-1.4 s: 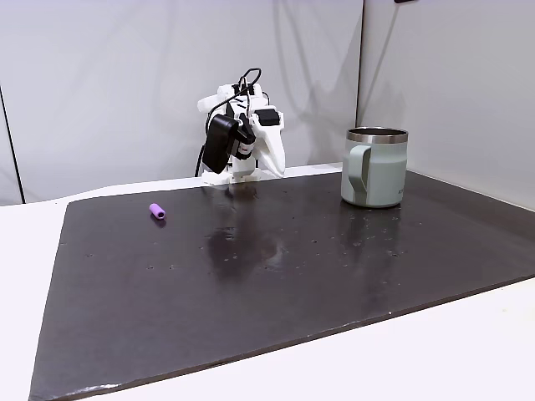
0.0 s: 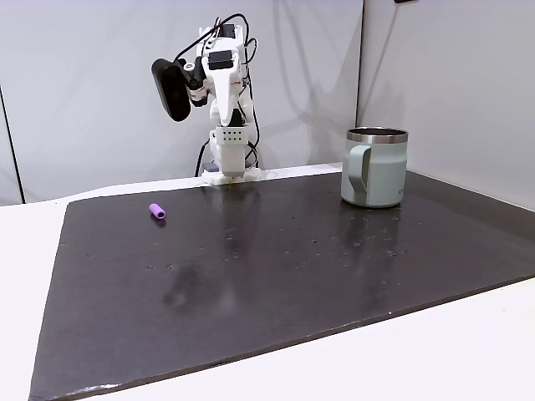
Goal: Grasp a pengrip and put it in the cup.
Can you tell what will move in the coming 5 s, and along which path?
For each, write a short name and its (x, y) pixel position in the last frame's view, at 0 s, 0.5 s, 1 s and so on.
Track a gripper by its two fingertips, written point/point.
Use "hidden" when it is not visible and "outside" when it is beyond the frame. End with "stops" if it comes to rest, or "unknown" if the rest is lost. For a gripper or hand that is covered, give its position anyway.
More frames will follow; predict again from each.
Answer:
purple pen grip: (157, 211) (157, 211) (157, 211) (157, 211) (157, 211) (159, 208) (169, 191) (200, 155) (276, 112) (342, 97) (374, 96)
white robot gripper: (226, 126)/(227, 125) (178, 140)/(184, 142) (140, 161)/(165, 161) (136, 182)/(164, 177) (139, 204)/(167, 193) (145, 217)/(170, 203) (160, 197)/(175, 188) (194, 158)/(200, 153) (274, 113)/(272, 111) (342, 99)/(335, 98) (376, 96)/(368, 98)

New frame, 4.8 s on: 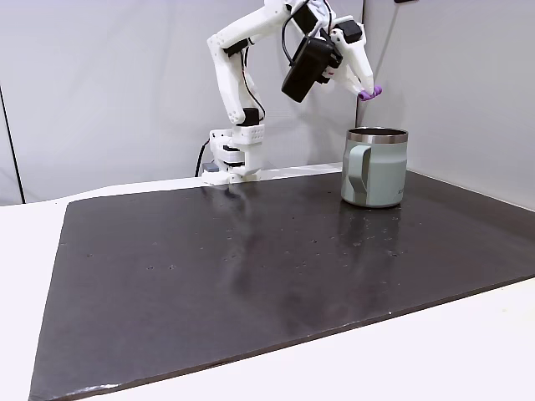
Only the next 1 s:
white robot gripper: (371, 94)/(364, 95) (384, 97)/(372, 103) (400, 91)/(374, 112)

